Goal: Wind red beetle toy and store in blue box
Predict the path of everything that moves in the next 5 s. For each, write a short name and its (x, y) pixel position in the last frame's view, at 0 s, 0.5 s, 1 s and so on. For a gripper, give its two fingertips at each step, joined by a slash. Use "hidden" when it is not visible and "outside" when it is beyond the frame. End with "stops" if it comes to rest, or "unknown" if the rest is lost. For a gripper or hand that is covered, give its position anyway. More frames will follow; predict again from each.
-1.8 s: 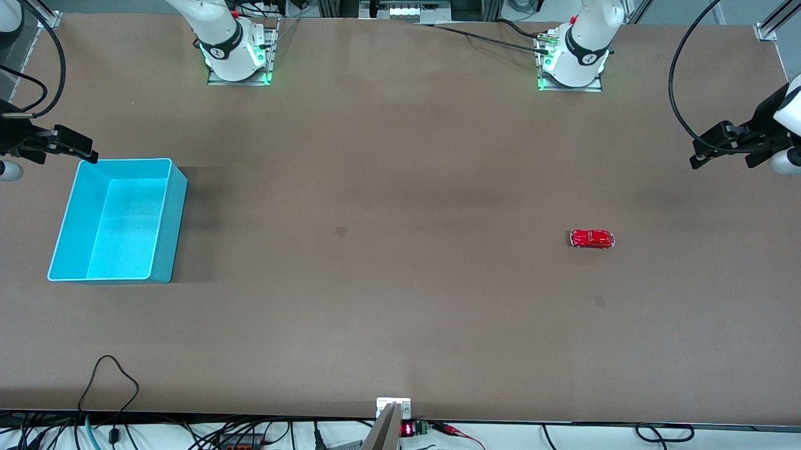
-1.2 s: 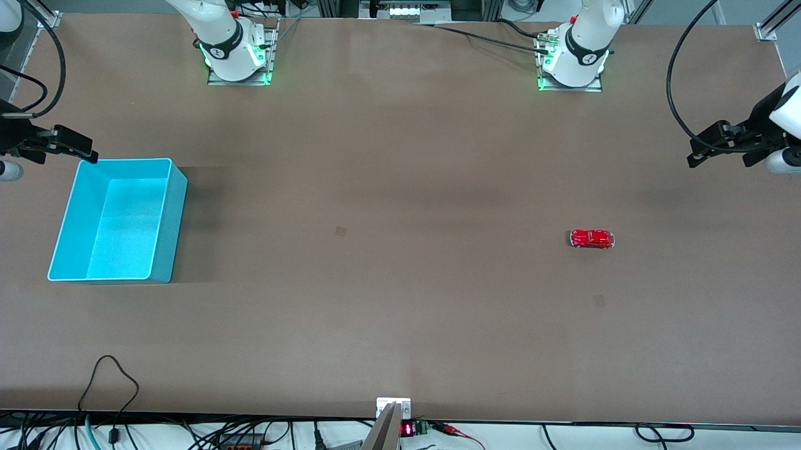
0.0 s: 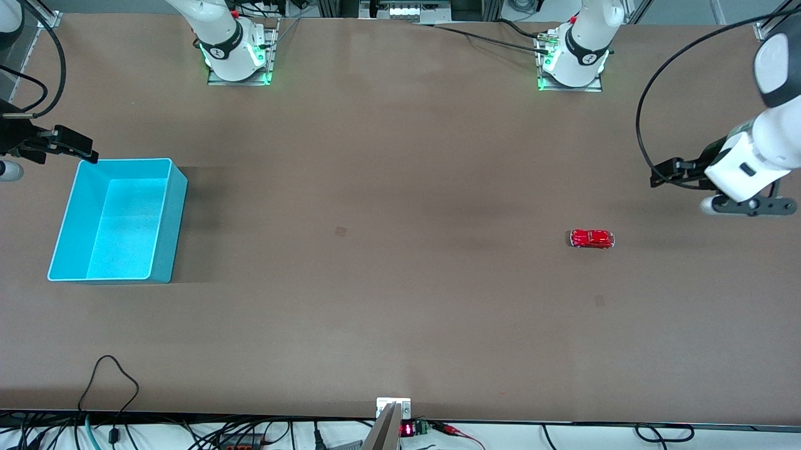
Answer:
red beetle toy car: (591, 239) (591, 239) (591, 239) (591, 239) (591, 239) (591, 239) (591, 239) (591, 239) (591, 239) (597, 239) (615, 238)
robot's left gripper: (653, 182)/(697, 184) (627, 191)/(661, 212) (621, 203)/(640, 234) (608, 215)/(617, 247) (600, 220)/(608, 251) (593, 218)/(600, 248) (592, 221)/(599, 248) (593, 229)/(596, 246) (593, 231)/(596, 245) (594, 231)/(597, 245) (619, 230)/(623, 244)

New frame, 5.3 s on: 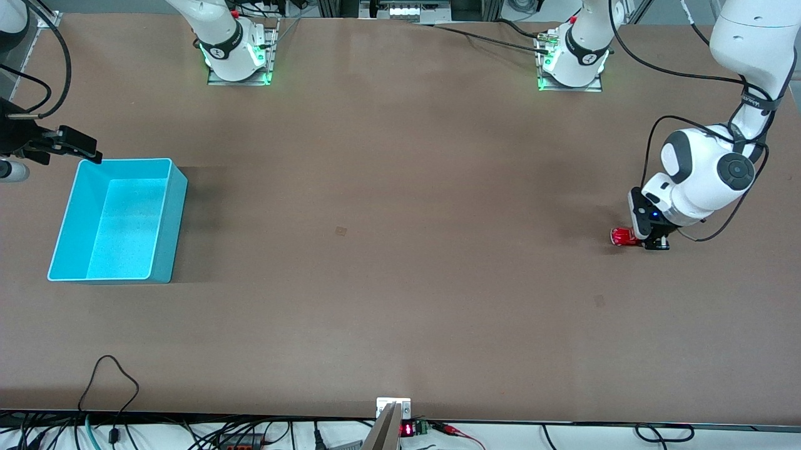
red beetle toy car: (632, 238) (605, 236) (500, 232) (366, 228) (264, 225) (242, 224) (220, 223) (204, 222) stops
robot's left gripper: (633, 230)/(636, 244) (627, 219)/(631, 249) (632, 212)/(634, 246) (626, 225)/(640, 262) (621, 248)/(661, 270) (654, 242)/(698, 248) (689, 212)/(737, 212) (692, 189)/(741, 188) (685, 179)/(732, 177) stops
robot's right gripper: (50, 160)/(98, 159) (50, 160)/(98, 159) (51, 160)/(98, 159) (51, 160)/(99, 159) (51, 160)/(99, 160) (55, 162)/(102, 161) (78, 169)/(124, 165) (107, 176)/(151, 168) (151, 192)/(181, 169) (177, 218)/(192, 187) (194, 232)/(201, 200)

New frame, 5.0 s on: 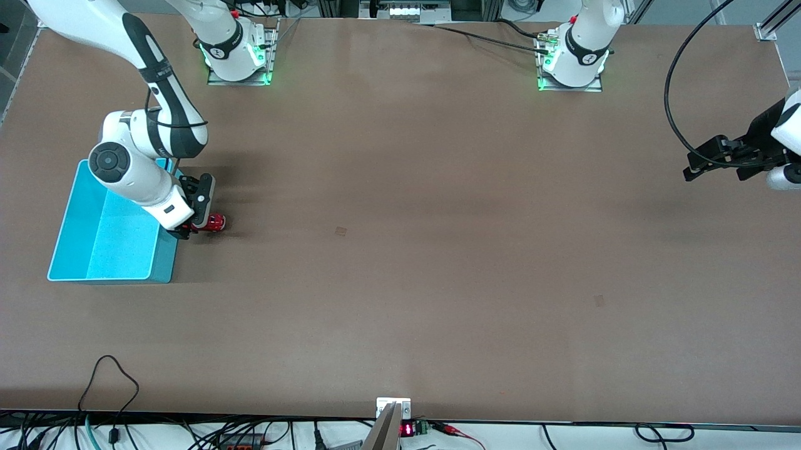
red beetle toy car: (204, 222) (204, 222) (204, 222) (204, 222) (202, 230) (164, 224) (128, 216) (130, 209) (146, 207) stops
robot's right gripper: (193, 231)/(200, 200) (201, 233)/(207, 202) (205, 232)/(210, 207) (206, 229)/(209, 214) (201, 240)/(207, 225) (172, 238)/(186, 225) (115, 221)/(134, 217) (119, 213)/(136, 213) (136, 213)/(152, 213) (116, 214)/(147, 215) (52, 198)/(96, 196)

